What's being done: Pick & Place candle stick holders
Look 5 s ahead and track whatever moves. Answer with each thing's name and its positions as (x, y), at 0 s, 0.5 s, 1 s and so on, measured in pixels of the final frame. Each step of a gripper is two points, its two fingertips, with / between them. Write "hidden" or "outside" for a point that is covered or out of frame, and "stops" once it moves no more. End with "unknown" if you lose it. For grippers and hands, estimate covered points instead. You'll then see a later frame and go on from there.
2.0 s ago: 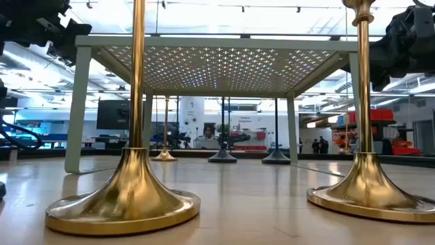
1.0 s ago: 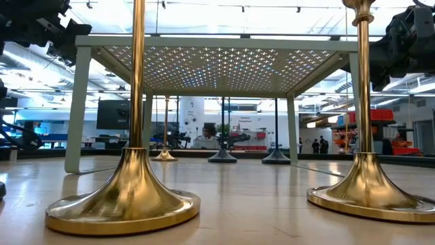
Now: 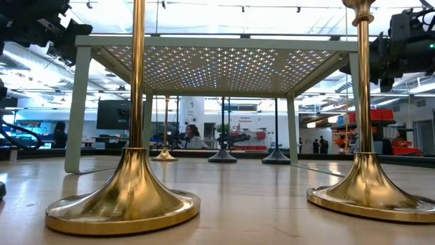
robot's left gripper: (92, 32)/(68, 13) (127, 60)/(129, 56) (146, 82)/(149, 79) (155, 94)/(159, 90) (164, 100)/(167, 96) (171, 106)/(173, 101) (171, 106)/(173, 101) (171, 106)/(173, 103) (171, 106)/(172, 105) stops
robot's right gripper: (338, 61)/(339, 69) (339, 54)/(342, 61) (342, 49)/(345, 55) stops

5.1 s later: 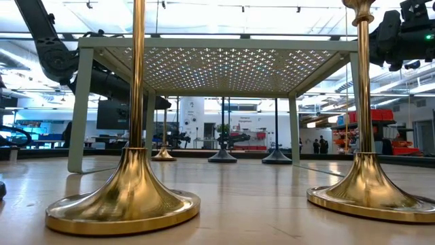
gold candlestick holder: (164, 127) (163, 101) (165, 71) (170, 39) (164, 18) (153, 11) (152, 16) (164, 28) (170, 34) (172, 39) (172, 41)
robot's left gripper: (169, 105)/(169, 104) (165, 78)/(165, 78) (170, 50)/(170, 50) (175, 11)/(175, 11) outside outside outside outside (177, 4)/(177, 4) (180, 15)/(180, 15) (180, 21)/(180, 19)

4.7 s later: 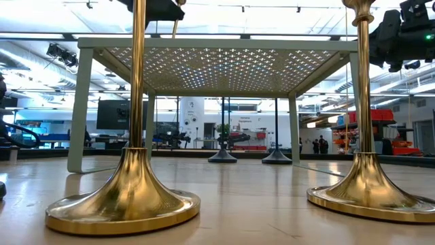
robot's left gripper: (181, 18)/(181, 18) (179, 23)/(179, 21) (168, 28)/(168, 26) (165, 25)/(165, 20) (146, 37)/(143, 29) (101, 4)/outside outside outside (90, 33)/(69, 24) (70, 46)/(39, 33) (55, 14)/outside

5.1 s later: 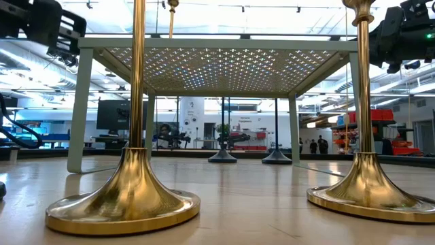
robot's left gripper: (53, 9)/outside outside outside outside outside outside outside outside outside outside outside

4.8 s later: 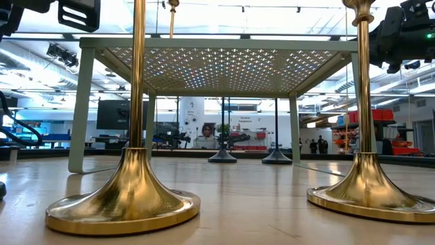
black candlestick holder: (1, 191) (1, 182) (1, 173) (2, 153) (7, 99) (15, 86) (25, 75) (30, 62) (37, 47) (49, 29) (63, 12)

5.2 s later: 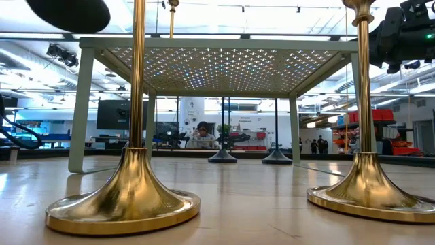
black candlestick holder: (69, 5) (113, 7) (155, 7) (187, 11) (202, 8) (207, 11) stops
robot's right gripper: (342, 46)/(345, 52) (342, 46)/(345, 52) (342, 38)/(343, 46) (340, 23)/(338, 34) outside/(313, 13) outside outside outside outside outside outside

